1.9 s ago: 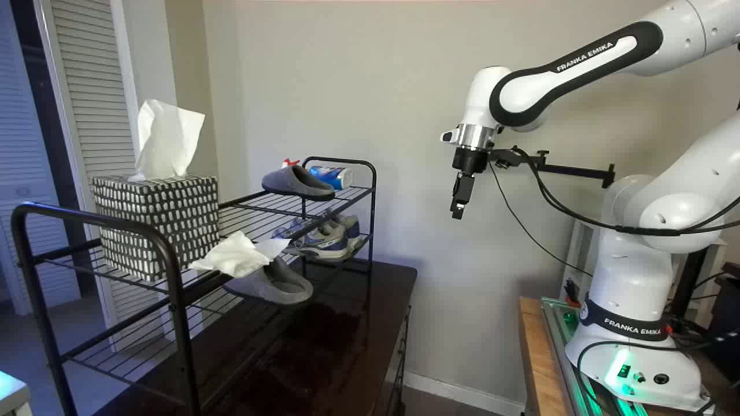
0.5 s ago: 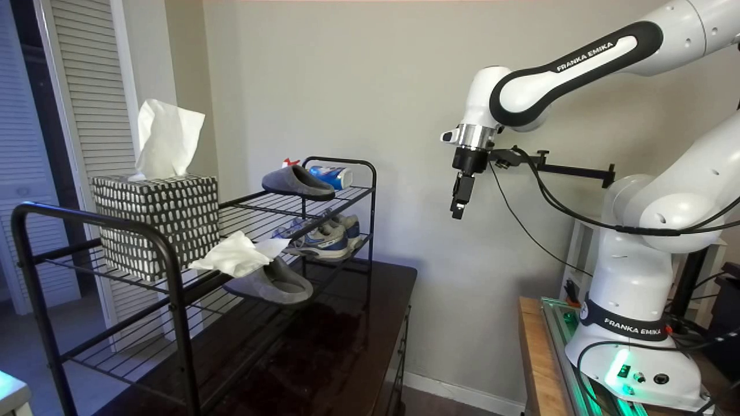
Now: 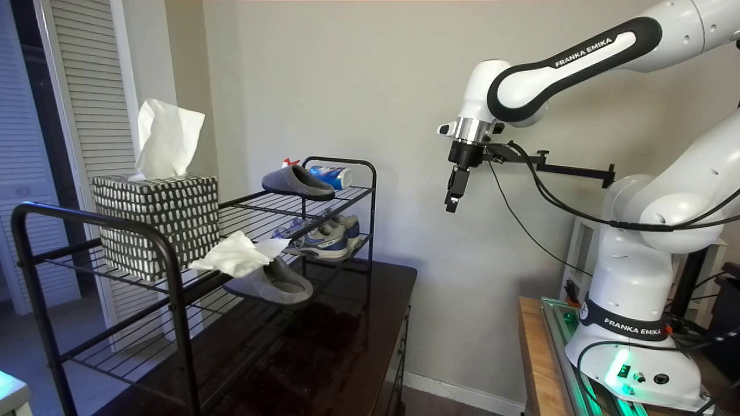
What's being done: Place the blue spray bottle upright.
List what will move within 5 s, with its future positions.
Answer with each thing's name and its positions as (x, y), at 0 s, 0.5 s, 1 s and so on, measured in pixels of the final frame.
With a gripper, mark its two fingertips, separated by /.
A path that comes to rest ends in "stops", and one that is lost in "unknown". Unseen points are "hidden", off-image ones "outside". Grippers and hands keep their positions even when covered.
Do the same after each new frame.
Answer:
gripper: (448, 204)/(449, 212) (417, 171)/(417, 181) (379, 147)/(380, 160) (343, 130)/(341, 144) (323, 133)/(319, 150) (323, 134)/(319, 151) (312, 144)/(303, 160) (307, 137)/(295, 154) (300, 147)/(289, 165) (307, 148)/(296, 166) (310, 155)/(301, 174)

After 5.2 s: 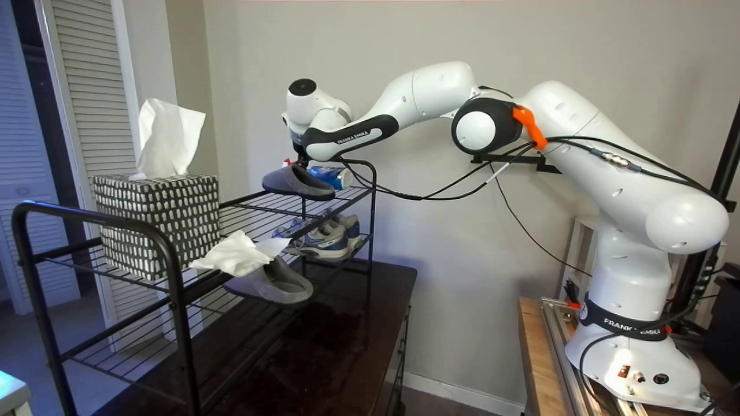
gripper: (308, 157)/(302, 176) (316, 163)/(314, 183) (320, 165)/(321, 184) (316, 165)/(321, 183) (314, 167)/(318, 178) (314, 172)/(315, 172) (306, 165)/(307, 168) (304, 158)/(303, 169) (302, 157)/(301, 176) (300, 164)/(299, 183) (299, 165)/(299, 185)

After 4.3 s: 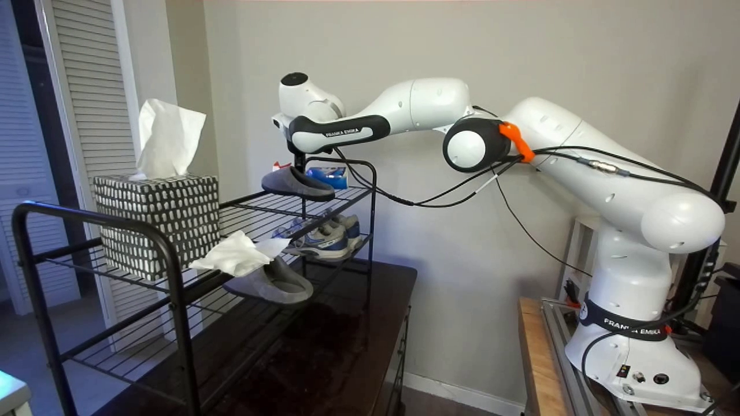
blue spray bottle: (316, 176) (316, 176) (316, 177) (316, 176) (317, 171) (316, 165) (315, 159) (313, 153) stops
gripper: (302, 161)/(301, 180) (299, 165)/(298, 185) (301, 170)/(300, 185) (301, 171)/(301, 183) (303, 164)/(302, 175) (304, 150)/(300, 160) (309, 142)/(303, 150) (312, 136)/(304, 141) (305, 132)/(296, 136) (306, 136)/(297, 140) (313, 134)/(299, 141)

